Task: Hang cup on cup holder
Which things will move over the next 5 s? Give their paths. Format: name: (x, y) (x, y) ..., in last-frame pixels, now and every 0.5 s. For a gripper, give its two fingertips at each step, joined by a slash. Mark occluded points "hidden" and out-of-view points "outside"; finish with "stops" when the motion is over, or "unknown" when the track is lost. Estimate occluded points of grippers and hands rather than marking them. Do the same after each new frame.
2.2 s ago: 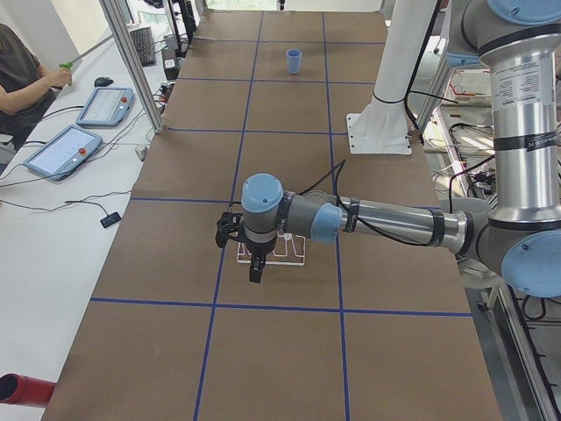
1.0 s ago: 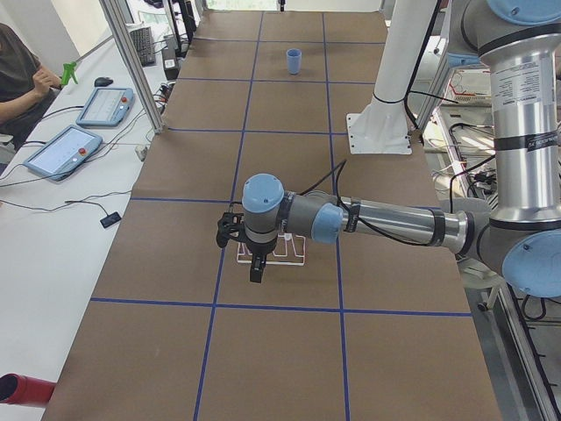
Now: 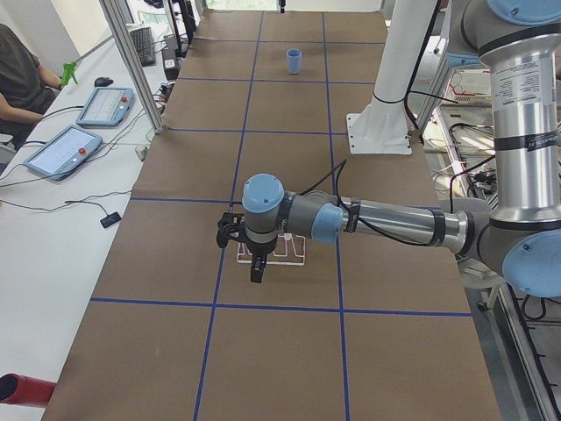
light blue cup: (294, 61) (294, 61) (294, 61) (294, 61) (294, 61) (294, 61) (293, 60) (290, 54) (283, 51) (273, 50) (271, 51)
robot's left gripper: (258, 278)/(264, 249) (257, 277)/(263, 249) (258, 274)/(264, 246) (259, 272)/(265, 244) (260, 271)/(266, 243) (259, 271)/(266, 242) (260, 270)/(266, 242) (260, 270)/(266, 242) (260, 268)/(266, 240) (253, 248)/(263, 222) (249, 214)/(255, 188)
robot's right gripper: (281, 13)/(279, 6) (281, 14)/(279, 8) (285, 21)/(283, 16) (292, 38)/(288, 31) (292, 47)/(288, 39) (295, 53)/(291, 46) (295, 57)/(292, 52) (288, 45)/(288, 45) (287, 39)/(287, 39) (277, 37)/(277, 37) (269, 47)/(269, 47)

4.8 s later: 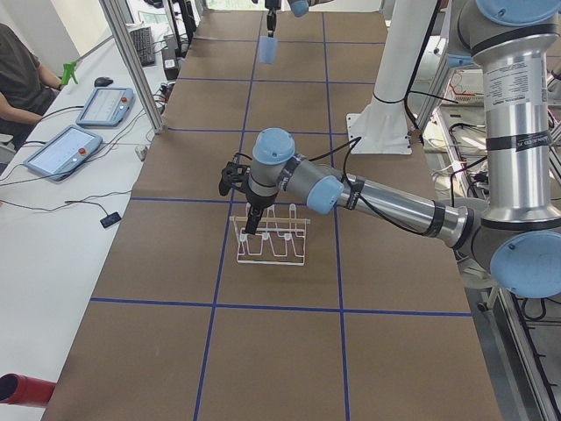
light blue cup: (267, 50) (276, 52) (285, 53) (293, 55) (296, 48) (298, 46) stops
robot's left gripper: (250, 231)/(259, 205) (251, 188)/(254, 162) (265, 136)/(262, 110) (278, 111)/(275, 86) (289, 88)/(281, 65) (297, 75)/(286, 56) (302, 70)/(290, 52) (303, 68)/(291, 51) (305, 66)/(293, 49) (307, 65)/(295, 48) (304, 60)/(294, 47)
robot's right gripper: (270, 40)/(270, 40) (274, 58)/(274, 58) (287, 60)/(287, 60) (297, 53)/(298, 53) (300, 46)/(301, 47) (301, 44)/(301, 45) (304, 45)/(304, 46) stops

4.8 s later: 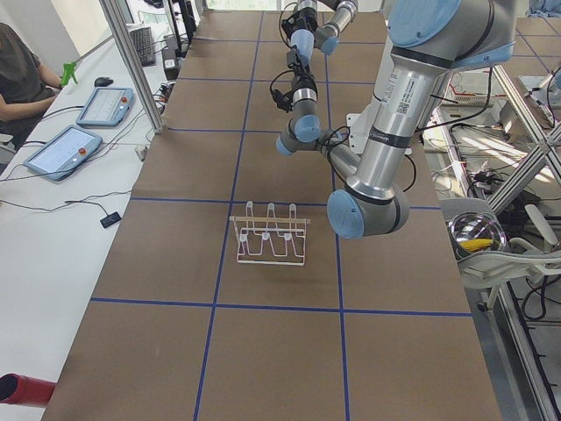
light blue cup: (302, 46) (298, 45) (295, 45) (285, 46) (270, 47) (229, 92) (227, 123) (237, 150) (245, 175) (245, 182) (247, 185)
robot's left gripper: (306, 62)/(294, 46) (304, 59)/(295, 47) (303, 60)/(294, 47) (287, 59)/(281, 45) (263, 68)/(258, 48) (231, 101)/(227, 79) (215, 136)/(216, 115) (227, 159)/(228, 141) (243, 175)/(244, 159) (242, 184)/(243, 167) (243, 187)/(244, 170)
robot's right gripper: (306, 47)/(306, 48) (300, 41)/(306, 52) (290, 28)/(298, 48) (281, 24)/(285, 43) (274, 20)/(274, 35) (264, 19)/(263, 25) (260, 19)/(257, 16) (261, 20)/(258, 14) (265, 18)/(261, 11) stops

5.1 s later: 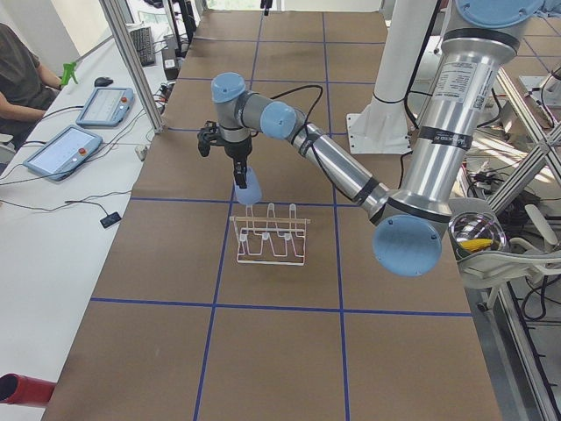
light blue cup: (247, 186) (248, 191) (248, 197) (249, 201) (250, 204) (251, 209) (252, 213) hidden hidden hidden hidden
robot's left gripper: (243, 187)/(244, 171) (242, 195)/(243, 178) (243, 200)/(244, 183) (246, 203)/(247, 186) (244, 210)/(245, 193) (243, 211)/(245, 191) (243, 205)/(246, 182) (238, 208)/(245, 185) (234, 256)/(246, 231) (241, 271)/(248, 243) (252, 268)/(258, 239)
robot's right gripper: (264, 16)/(260, 9) (264, 16)/(260, 9) (264, 16)/(260, 9) (264, 16)/(260, 9) (264, 16)/(261, 9) (265, 16)/(261, 10) (264, 16)/(260, 9) (262, 16)/(259, 9) (263, 11)/(261, 3) (273, 10)/(270, 2) (277, 9)/(274, 2)

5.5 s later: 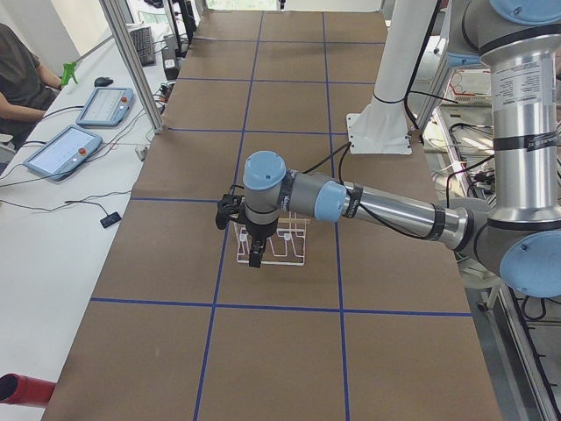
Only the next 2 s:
robot's left gripper: (256, 264)/(263, 236) (247, 264)/(255, 236) (242, 280)/(250, 252) (247, 294)/(253, 265) (246, 282)/(250, 252)

